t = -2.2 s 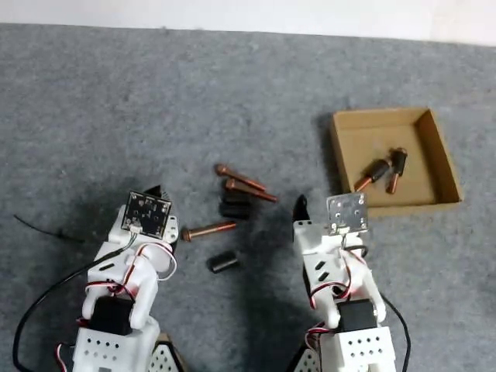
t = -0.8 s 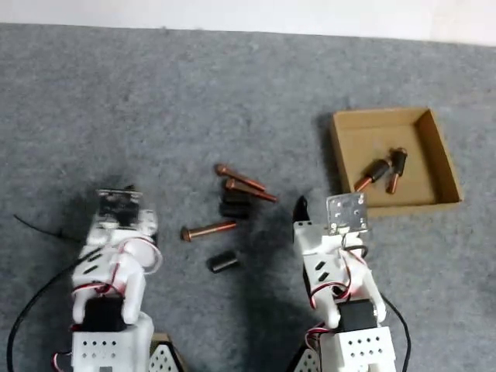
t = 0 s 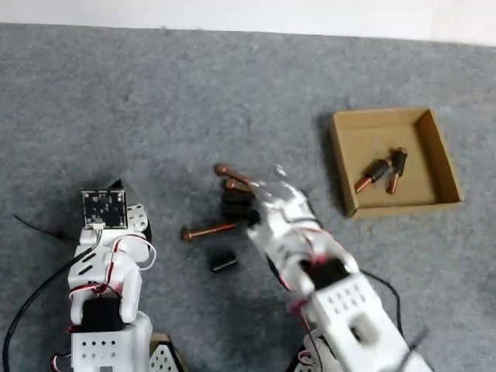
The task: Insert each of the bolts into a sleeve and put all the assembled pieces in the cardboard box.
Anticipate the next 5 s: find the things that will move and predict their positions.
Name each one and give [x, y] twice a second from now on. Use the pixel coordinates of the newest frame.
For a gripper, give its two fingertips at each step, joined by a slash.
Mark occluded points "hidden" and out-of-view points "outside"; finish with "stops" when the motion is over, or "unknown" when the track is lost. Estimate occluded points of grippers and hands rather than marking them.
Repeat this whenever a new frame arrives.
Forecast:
black sleeve: [235, 211] hidden hidden hidden hidden hidden hidden hidden hidden hidden [289, 216]
black sleeve: [236, 198] hidden hidden hidden hidden hidden hidden hidden hidden hidden [248, 200]
right gripper: [253, 214]/[277, 200] [235, 218]/[253, 196] [235, 219]/[252, 197] [235, 219]/[250, 198] [235, 220]/[249, 199] [236, 221]/[248, 200] [240, 223]/[251, 206] [244, 224]/[254, 210] [248, 225]/[258, 213] [256, 226]/[267, 215] [277, 218]/[291, 212]

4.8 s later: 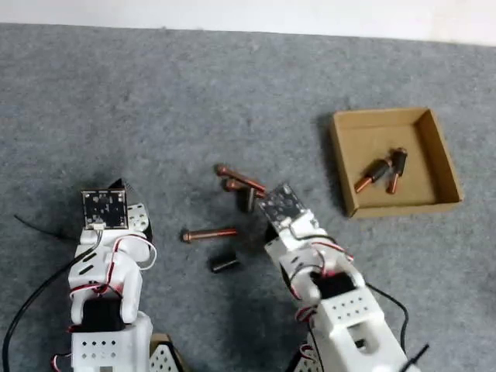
copper bolt: [209, 233] [209, 233] [209, 233] [209, 233] hidden hidden [210, 230] [204, 225] [179, 212] [154, 202] [155, 183]
black sleeve: hidden [298, 211] [316, 203] [323, 204] stops
left gripper: [121, 178]/[126, 180] [125, 178]/[131, 179] [139, 182]/[144, 184] [164, 192]/[170, 197] [180, 210]/[183, 228] [189, 222]/[189, 243] [193, 224]/[191, 238] [187, 219]/[186, 228] [162, 208]/[162, 218] [138, 199]/[139, 209] [140, 177]/[144, 189]
right gripper: [270, 226]/[282, 217] [290, 210]/[305, 205] [308, 203]/[323, 199] [315, 203]/[331, 201] stops

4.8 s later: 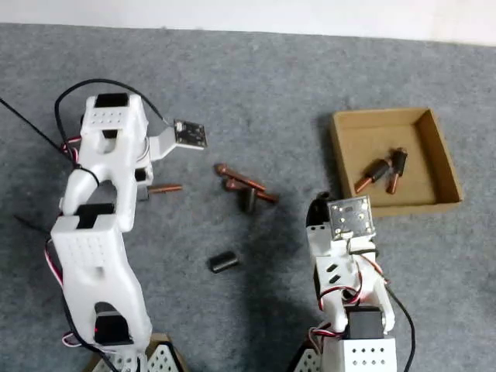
copper bolt: [154, 189] [156, 176] [157, 178] [157, 176] [155, 169] [154, 168] [154, 168] [154, 167] [153, 168] [150, 171] [146, 174]
left gripper: [139, 187]/[140, 197] [141, 168]/[149, 180] [140, 173]/[156, 167] [142, 180]/[160, 163] [148, 189]/[162, 169] [146, 182]/[158, 163] [148, 178]/[158, 161] [148, 177]/[158, 161] [151, 176]/[158, 163] [148, 178]/[155, 165] [144, 181]/[151, 168]

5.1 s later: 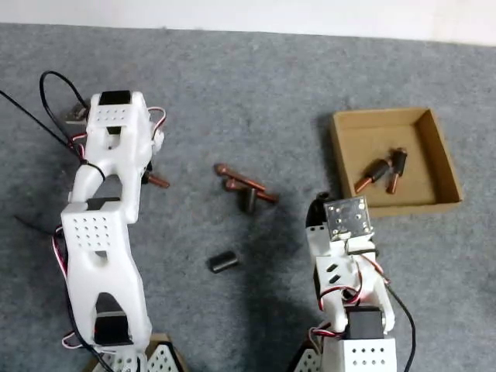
left gripper: [143, 182]/[150, 168] [142, 182]/[150, 169] [141, 183]/[150, 169] [135, 184]/[148, 165] [135, 184]/[148, 165] [133, 184]/[146, 164] [128, 182]/[141, 161] [122, 179]/[133, 160] [120, 178]/[129, 164] [120, 178]/[129, 164] [130, 162]/[140, 151]

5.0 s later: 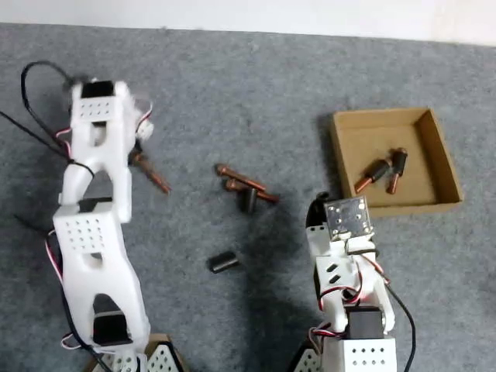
copper bolt: [151, 174] [147, 125] [130, 119] [128, 141] [129, 159] [149, 172] [193, 183] [216, 192] [215, 188] [217, 188] [225, 193]
black sleeve: [323, 202] [323, 202] [320, 203] [313, 204] [306, 205] [290, 202] [263, 200] [253, 205] stops
left gripper: [130, 162]/[140, 151] [129, 109]/[141, 101] [111, 105]/[123, 96] [106, 129]/[119, 120] [105, 151]/[120, 143] [122, 165]/[138, 159] [164, 171]/[180, 169] [189, 175]/[205, 176] [188, 168]/[205, 169] [190, 166]/[207, 167] [198, 169]/[215, 170]
right gripper: [315, 202]/[331, 199] [315, 202]/[331, 199] [312, 202]/[328, 199] [304, 204]/[321, 199] [297, 205]/[314, 200] [279, 202]/[296, 194] [251, 201]/[268, 189] [240, 208]/[256, 194] stops

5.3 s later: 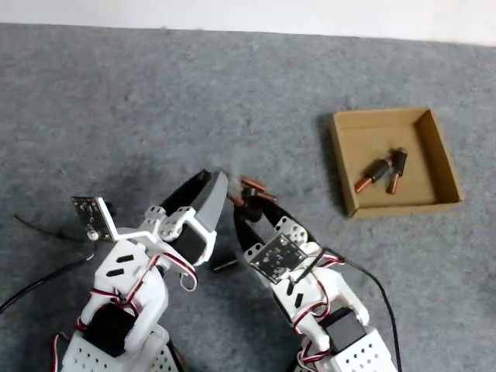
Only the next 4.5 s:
copper bolt: [232, 197] [243, 207] [251, 209] [276, 199] [324, 182] [387, 145] [390, 131] [360, 137] hidden hidden
black sleeve: [250, 210] [248, 211] [252, 209] [275, 197] [323, 179] [387, 142] [393, 127] hidden hidden hidden
left gripper: [205, 170]/[222, 172] [219, 189]/[236, 193] [206, 193]/[251, 193] [154, 172]/[177, 169] [130, 161]/[137, 158] [129, 163]/[136, 159] [129, 164]/[136, 160] [127, 164]/[134, 160] [122, 164]/[129, 160] [122, 163]/[129, 159]
right gripper: [237, 211]/[253, 198] [237, 215]/[255, 201] [241, 217]/[267, 200] [263, 200]/[285, 187] [311, 178]/[331, 173] [376, 142]/[396, 143] [390, 123]/[417, 127] [354, 120]/[393, 122] [300, 118]/[342, 113] [301, 163]/[343, 156]

